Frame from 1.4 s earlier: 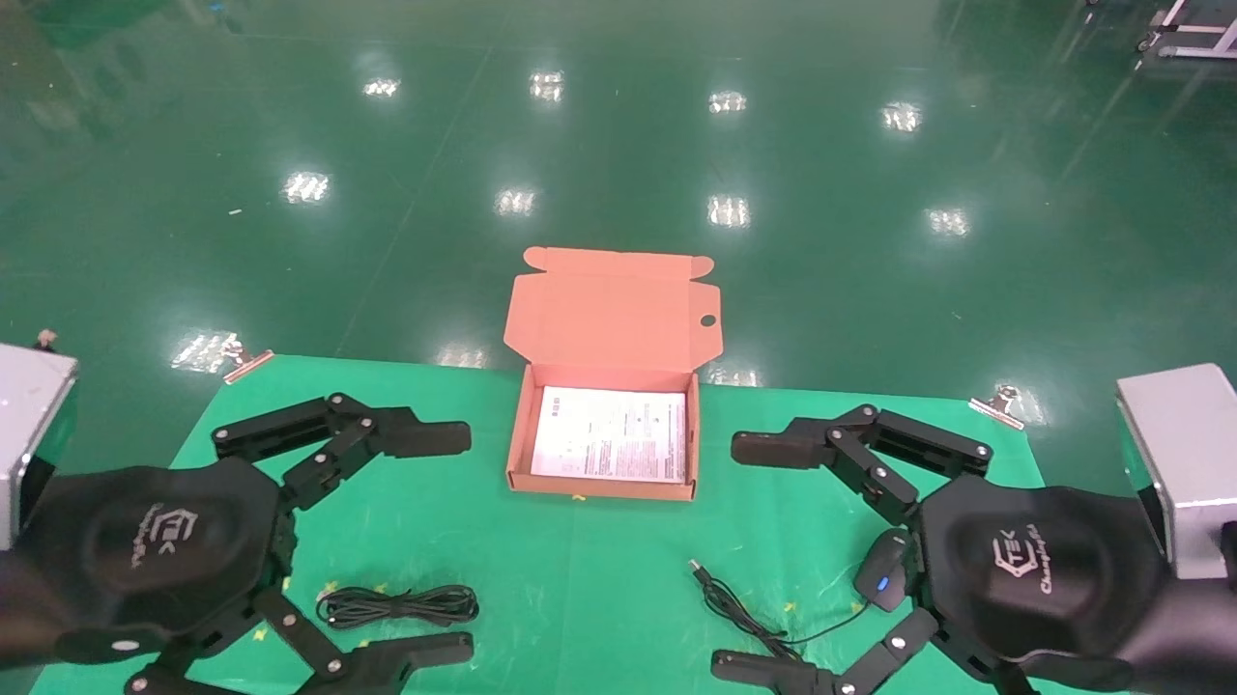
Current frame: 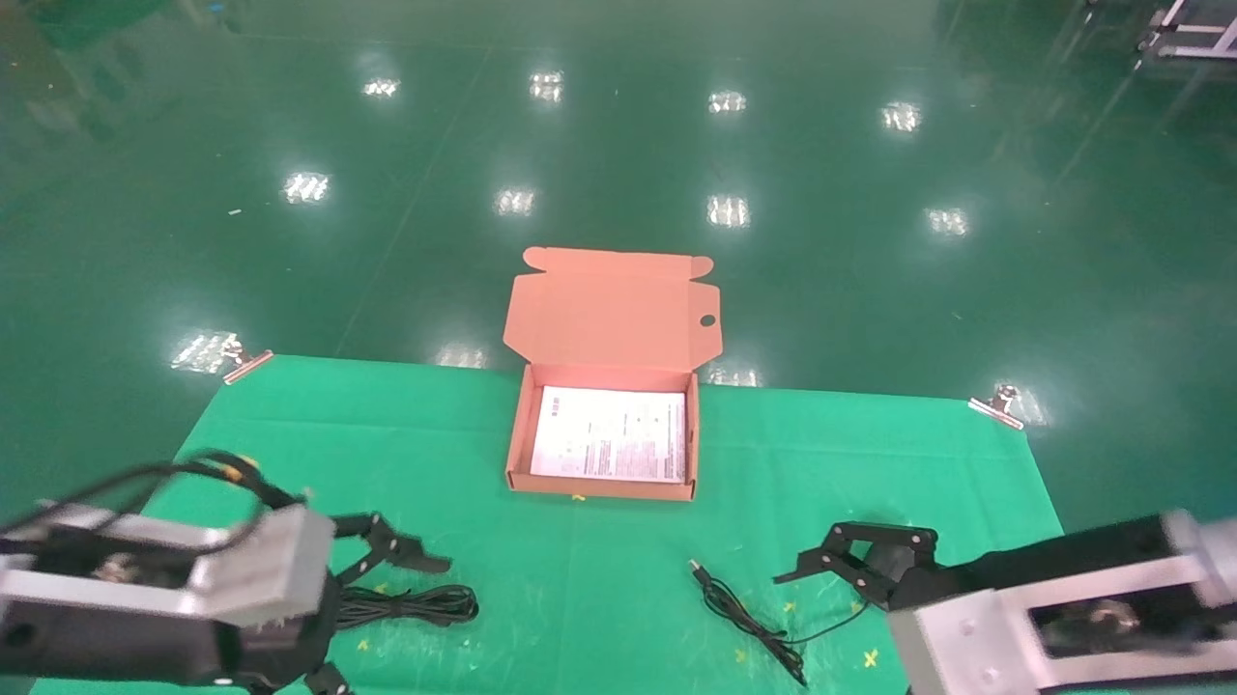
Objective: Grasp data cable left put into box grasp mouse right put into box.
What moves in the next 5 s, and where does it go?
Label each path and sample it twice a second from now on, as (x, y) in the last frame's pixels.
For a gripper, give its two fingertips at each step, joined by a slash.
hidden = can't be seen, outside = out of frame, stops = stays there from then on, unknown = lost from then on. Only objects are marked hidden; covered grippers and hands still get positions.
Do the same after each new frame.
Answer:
coiled black cable: (398, 606) (398, 606) (398, 606) (398, 606) (398, 606) (399, 607) (401, 608) (404, 606) (385, 532) (390, 407) (422, 277)
black wired mouse: (887, 568) (887, 568) (887, 568) (887, 568) (887, 568) (887, 568) (887, 568) (887, 568) (886, 551) (820, 462) (712, 331)
robot's left gripper: outside/(449, 593) (379, 692)/(401, 594) (381, 673)/(388, 589) (392, 656)/(390, 582) (384, 656)/(383, 583) (384, 653)/(384, 585) (388, 643)/(388, 597) (391, 629)/(391, 611) (383, 571)/(383, 560) (378, 361)/(378, 351) (427, 225)/(426, 215)
robot's right gripper: outside/(783, 605) outside/(812, 598) outside/(791, 609) outside/(768, 625) outside/(772, 619) outside/(772, 622) (777, 686)/(771, 635) (773, 669)/(771, 651) (787, 591)/(787, 587) (772, 293)/(773, 289) (649, 97)/(650, 91)

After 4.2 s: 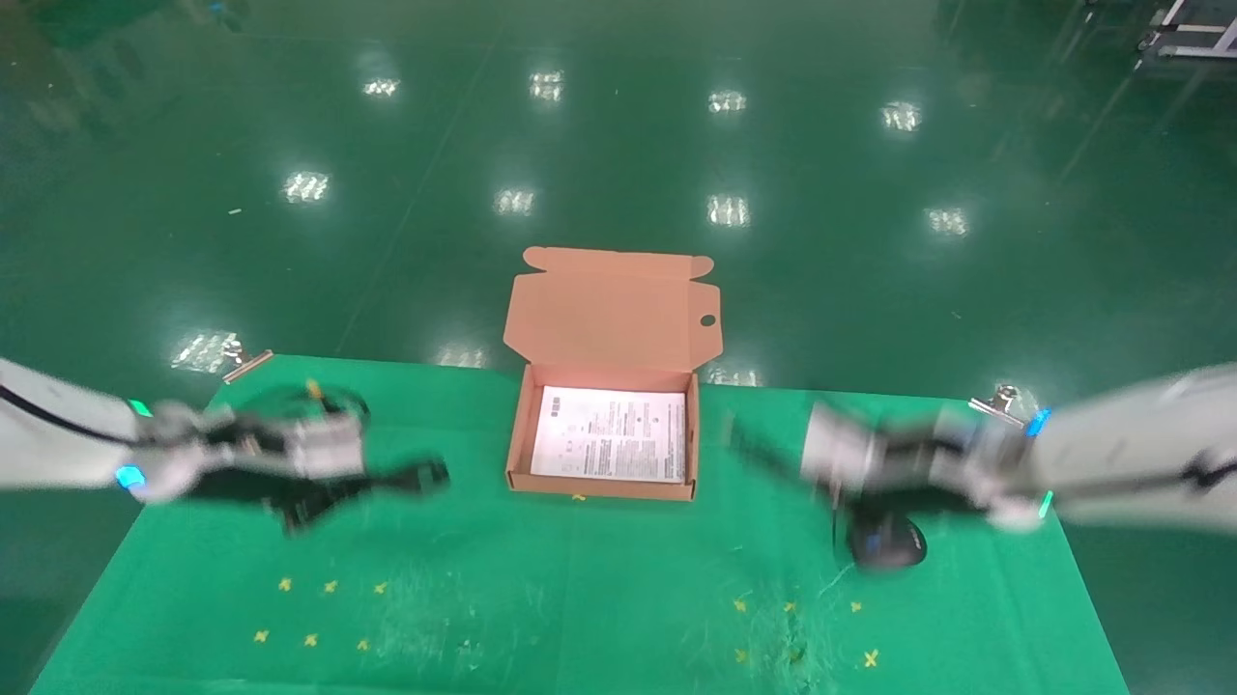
coiled black cable: (371, 485) (403, 355) (434, 225) (376, 226) (350, 234) (352, 234) (352, 234) (406, 268) (496, 324) (574, 377) (612, 405)
black wired mouse: (885, 541) (777, 410) (669, 279) (612, 313) (566, 371) (562, 414) (567, 437) (570, 443) stops
robot's left gripper: (371, 491)/(371, 481) (404, 293)/(403, 283) (421, 215)/(420, 204) (348, 247)/(346, 237) (326, 252)/(324, 242) (325, 252)/(323, 242) (326, 253)/(324, 243) (381, 279)/(380, 269) (480, 334)/(480, 325) (554, 384)/(554, 376) (598, 412)/(598, 403)
robot's right gripper: (801, 484)/(802, 480) (713, 186)/(714, 182) (634, 99)/(635, 94) (599, 193)/(600, 189) (545, 282)/(546, 278) (580, 361)/(581, 357) (602, 399)/(603, 396) (625, 386)/(629, 376) (699, 351)/(716, 318) (790, 340)/(821, 280) (817, 344)/(854, 273)

